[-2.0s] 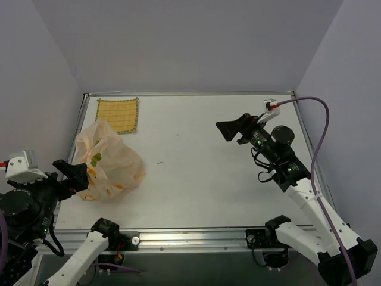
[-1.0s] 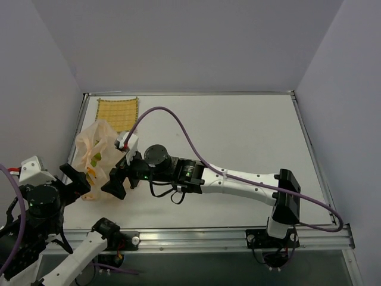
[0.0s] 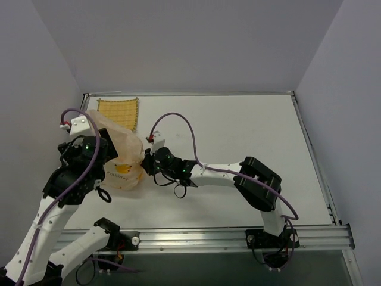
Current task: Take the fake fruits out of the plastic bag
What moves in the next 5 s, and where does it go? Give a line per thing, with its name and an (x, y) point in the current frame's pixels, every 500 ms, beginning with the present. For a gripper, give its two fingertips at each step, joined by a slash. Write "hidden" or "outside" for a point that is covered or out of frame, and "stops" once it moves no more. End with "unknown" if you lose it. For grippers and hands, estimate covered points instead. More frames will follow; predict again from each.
translucent peach plastic bag: (114, 153) (112, 158) (116, 165) stops
left gripper: (104, 129)/(113, 150) (85, 144)/(88, 146) (92, 151)/(95, 154) (97, 161)/(101, 164) (97, 164)/(101, 166) (102, 163)/(105, 165) (105, 169)/(108, 173) (120, 160)/(117, 175) (121, 160)/(117, 175) (121, 159)/(118, 174) (120, 159)/(114, 173)
right gripper: (142, 164)/(144, 167) (143, 165)/(145, 168) (147, 175)/(150, 179) (142, 171)/(151, 179) (124, 161)/(138, 173) (135, 153)/(140, 168) (133, 169)/(139, 175) (134, 166)/(137, 170) stops

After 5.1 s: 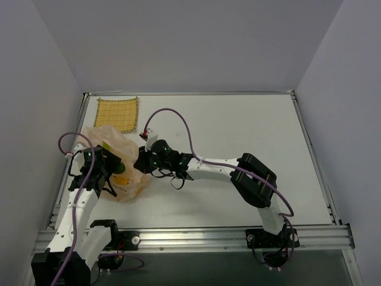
translucent peach plastic bag: (114, 163) (116, 165) (113, 170) (111, 170) (112, 168) (114, 166) (116, 166) (113, 163) (111, 163) (108, 161) (107, 156)
green and orange mango: (115, 166) (109, 160) (115, 101) (129, 100) (130, 106) (126, 108) stops
left gripper: (120, 159)/(113, 172) (115, 150)/(105, 168) (121, 91)/(112, 107) (137, 92)/(126, 105) (139, 98)/(127, 110) (137, 96)/(121, 110) (130, 98)/(116, 112) (126, 157)/(118, 165) (124, 155)/(114, 162) (115, 141)/(104, 150) (116, 132)/(104, 144)
right gripper: (133, 165)/(136, 167) (137, 168)/(140, 171) (140, 175)/(142, 177) (138, 175)/(141, 178) (142, 170)/(144, 173) (144, 167)/(146, 169) (143, 167)/(146, 169) (143, 165)/(145, 167) (140, 166)/(142, 168) (135, 167)/(138, 169) (133, 165)/(136, 167)

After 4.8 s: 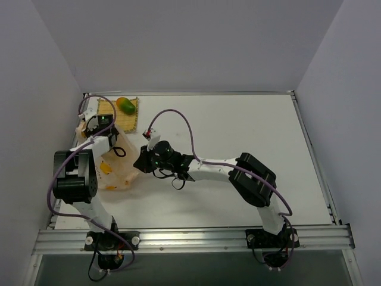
translucent peach plastic bag: (107, 156) (107, 156) (105, 155) (112, 172) (120, 179) (132, 180) (134, 178) (132, 175) (126, 165) (122, 165) (116, 166)
smooth yellow-green pear: hidden hidden (112, 156) (109, 129) (112, 108) (102, 108) (106, 110) (110, 110) stops
bumpy round green fruit: hidden hidden hidden (101, 161) (105, 164) hidden (117, 170) (117, 166) hidden hidden hidden
left gripper: (117, 132)/(104, 144) (115, 132)/(104, 144) (121, 148)/(107, 161) (115, 122)/(102, 135) (117, 99)/(105, 113) (107, 99)/(96, 113) (111, 100)/(99, 113) (105, 93)/(90, 109) (105, 149)/(105, 162) (119, 158)/(117, 165) (119, 153)/(108, 161)
right gripper: (133, 164)/(136, 167) (133, 166)/(135, 169) (130, 162)/(133, 164) (134, 190)/(136, 193) (147, 198)/(149, 201) (163, 193)/(165, 196) (166, 190)/(168, 192) (164, 184)/(166, 186) (155, 170)/(157, 172) (152, 169)/(154, 172) (149, 169)/(152, 172)

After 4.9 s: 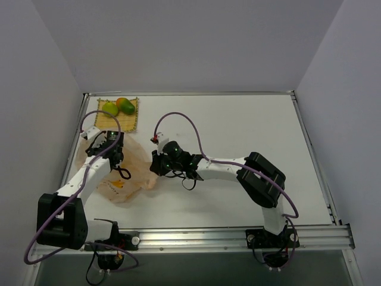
translucent peach plastic bag: (116, 166) (113, 166) (113, 166) (113, 164) (116, 167) (118, 172) (121, 179) (121, 179) (122, 178) (120, 178) (119, 178)
bumpy round green fruit: hidden hidden hidden hidden (107, 157) (113, 163) (119, 175) (121, 179) stops
left gripper: (120, 154)/(110, 161) (110, 150)/(99, 159) (110, 148)/(97, 159) (110, 147)/(99, 159) (116, 151)/(104, 164) (120, 159)/(108, 170) (125, 171)/(112, 182) (127, 172)/(112, 187) (124, 167)/(110, 180) (129, 167)/(113, 180) (130, 169)/(115, 182)

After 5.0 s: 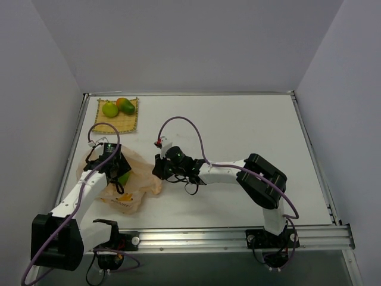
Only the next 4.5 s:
bumpy round green fruit: (122, 177) (125, 170) (130, 115) (126, 119) (124, 120) (120, 121) (119, 120) (115, 121) stops
left gripper: (130, 169)/(115, 182) (129, 164)/(117, 175) (133, 110)/(122, 123) (132, 113)/(120, 125) (132, 112)/(118, 126) (132, 106)/(117, 124) (120, 120)/(117, 137) (121, 141)/(120, 162) (123, 147)/(120, 171) (124, 147)/(121, 170)
right gripper: (152, 172)/(154, 175) (152, 173)/(155, 175) (145, 188)/(147, 190) (149, 188)/(151, 190) (153, 185)/(155, 187) (153, 180)/(156, 182) (142, 173)/(149, 179) (152, 151)/(160, 165) (188, 137)/(191, 157) (193, 139)/(194, 158)

